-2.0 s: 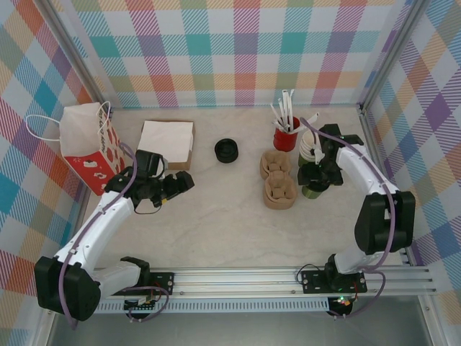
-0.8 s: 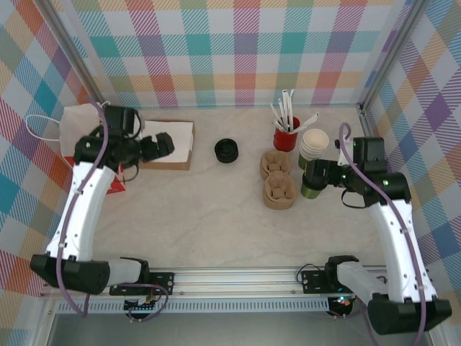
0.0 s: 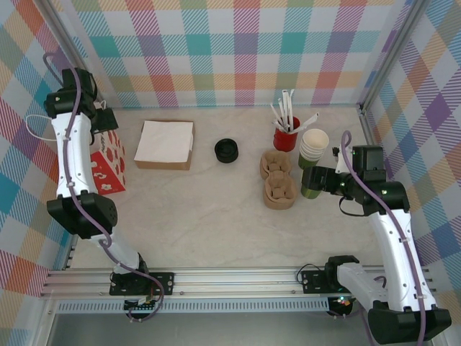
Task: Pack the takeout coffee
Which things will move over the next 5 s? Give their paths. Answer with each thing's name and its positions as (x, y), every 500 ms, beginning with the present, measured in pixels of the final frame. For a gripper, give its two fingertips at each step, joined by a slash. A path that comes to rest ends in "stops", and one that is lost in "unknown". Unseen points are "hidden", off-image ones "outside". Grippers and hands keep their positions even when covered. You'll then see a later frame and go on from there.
red paper bag: (92, 148) (88, 148) (79, 134) (143, 149) (161, 160) (179, 170) (197, 180) stops
robot's left gripper: (77, 133)/(107, 126) (93, 136)/(96, 136) (97, 126)/(97, 126) (158, 148)/(159, 148) (196, 174)/(196, 174) (198, 170)/(218, 175) (155, 161)/(186, 161) (146, 186)/(172, 172) (142, 189)/(167, 174) stops
robot's right gripper: (305, 175)/(331, 179) (305, 176)/(330, 179) (306, 176)/(331, 179) (307, 177)/(332, 182) (305, 179)/(330, 184) (304, 180)/(330, 181) (291, 174)/(309, 157) (282, 183)/(285, 159) (278, 186)/(276, 166) (275, 183)/(274, 168) (275, 182)/(275, 171)

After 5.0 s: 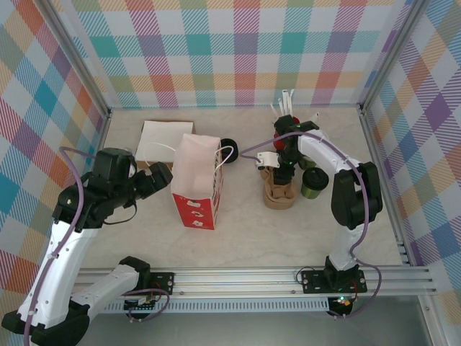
red paper bag: (197, 180) (197, 180) (199, 179) (200, 179) (202, 178) (214, 182) (227, 186) (230, 186) (231, 183) stops
brown pulp cup carrier: (279, 177) (279, 174) (270, 161) (261, 147) (252, 133) (237, 138) (221, 143) (228, 153) (238, 165) stops
robot's left gripper: (141, 189)/(166, 174) (141, 188)/(167, 174) (141, 187)/(167, 173) (161, 184)/(179, 174) (177, 178)/(177, 178) (190, 177)/(190, 177) (201, 180)/(201, 180) (202, 180)/(202, 180) (206, 182)/(206, 182) (209, 182)/(209, 182) (210, 182)/(210, 182)
robot's right gripper: (275, 182)/(275, 171) (276, 180)/(275, 171) (278, 172)/(279, 163) (278, 152)/(282, 143) (255, 129)/(258, 123) (225, 125)/(228, 121) (217, 138)/(220, 135) (225, 155)/(230, 152) (234, 163)/(239, 159) (237, 167)/(242, 163) (239, 163)/(245, 160)

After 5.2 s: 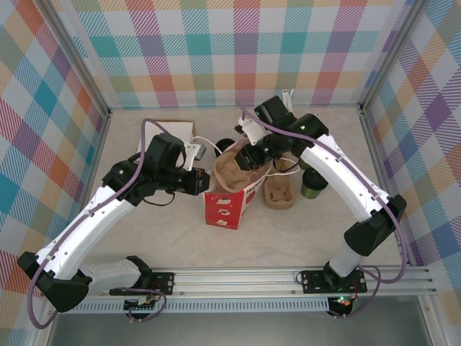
brown pulp cup carrier: (241, 166) (242, 163) (242, 165) (237, 178) (236, 184) (236, 188) (236, 189) (233, 197) stops
robot's left gripper: (210, 182)/(210, 182) (211, 181)/(211, 181) (211, 182)/(211, 182) (212, 183)/(212, 183) (212, 182)/(212, 182) (212, 180)/(212, 180) (210, 178)/(211, 178) (202, 179)/(213, 178) (184, 172)/(209, 172) (171, 155)/(199, 157) (192, 126)/(219, 137)
robot's right gripper: (239, 163)/(245, 159) (240, 160)/(246, 157) (241, 160)/(247, 156) (242, 173)/(247, 167) (239, 181)/(243, 174) (237, 186)/(242, 177) (228, 175)/(239, 157) (235, 146)/(258, 123) (272, 130)/(304, 119) (311, 146)/(343, 147) (315, 176)/(345, 179)

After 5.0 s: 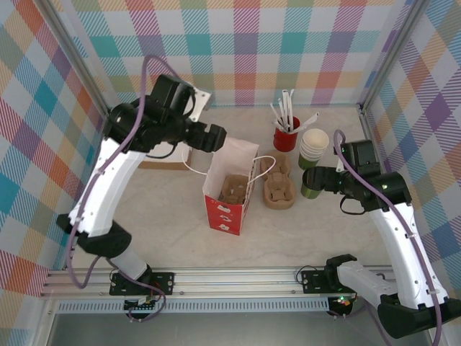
red paper bag: (230, 185) (230, 185) (230, 185) (225, 182) (210, 179) (197, 178) (202, 173) stops
brown pulp cup carrier: (233, 197) (233, 197) (233, 197) (224, 191) (206, 186) (197, 189) (203, 184) (205, 188) stops
robot's left gripper: (193, 125)/(219, 136) (217, 127)/(234, 145) (224, 136)/(231, 143) (218, 141)/(218, 141) (186, 149)/(186, 149) (180, 143)/(180, 143) (180, 141)/(182, 140) (146, 141)/(172, 132) (132, 149)/(160, 140) stops
robot's right gripper: (315, 177)/(345, 179) (314, 182)/(344, 184) (313, 182)/(343, 185) (313, 183)/(343, 186) (309, 183)/(339, 186) (309, 184)/(338, 188) (310, 187)/(337, 192) (307, 189)/(334, 194) (304, 187)/(330, 190) (303, 182)/(328, 182) (301, 181)/(326, 180)

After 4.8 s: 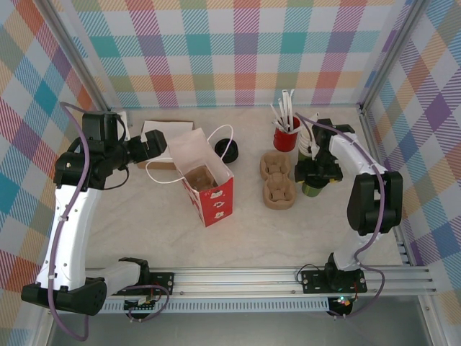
red paper bag: (203, 177) (203, 177) (203, 177) (203, 177) (203, 177) (204, 177) (210, 181) (217, 184) (221, 185) (224, 188) (226, 188)
brown pulp cup carrier: (205, 188) (205, 188) (205, 188) (205, 188) (205, 188) (206, 188) (211, 192) (216, 194) (220, 196) (223, 198) (226, 199)
green coffee cup with black lid: (315, 182) (314, 181) (315, 179) (317, 184) (315, 185) (295, 172) (259, 163) (236, 165) (231, 172) (231, 181) (230, 186)
robot's left gripper: (132, 149)/(160, 140) (132, 151)/(160, 142) (132, 151)/(160, 142) (137, 152)/(164, 144) (155, 141)/(179, 141) (171, 142)/(179, 143) (187, 146)/(187, 146) (191, 148)/(191, 148) (196, 152)/(196, 152) stops
robot's right gripper: (301, 182)/(326, 181) (300, 182)/(325, 181) (301, 182)/(323, 181) (306, 184)/(329, 184) (304, 188)/(327, 190) (290, 172)/(314, 171) (245, 155)/(268, 150) (226, 164)/(249, 158) (213, 173)/(236, 167) (218, 186)/(241, 180) (218, 189)/(241, 182)

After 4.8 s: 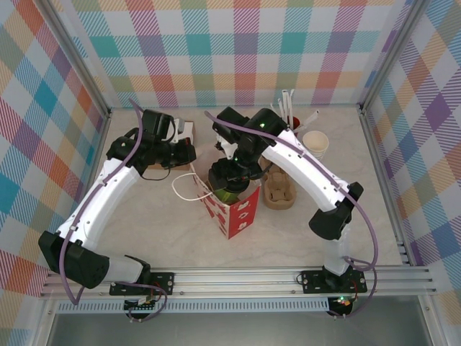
red paper bag: (226, 190) (227, 187) (228, 184) (229, 184) (231, 183) stops
green coffee cup with black lid: (230, 187) (228, 186) (226, 185) (232, 182) (234, 186) (235, 190) (235, 191) (236, 193) (236, 195) hidden hidden
robot's right gripper: (218, 188)/(241, 182) (217, 190)/(240, 182) (214, 190)/(236, 180) (221, 183)/(243, 173) (225, 190)/(246, 179) (229, 196)/(250, 185) (230, 197)/(251, 186) (230, 199)/(250, 189) (230, 203)/(249, 192) (230, 207)/(250, 196) (230, 208)/(249, 198)

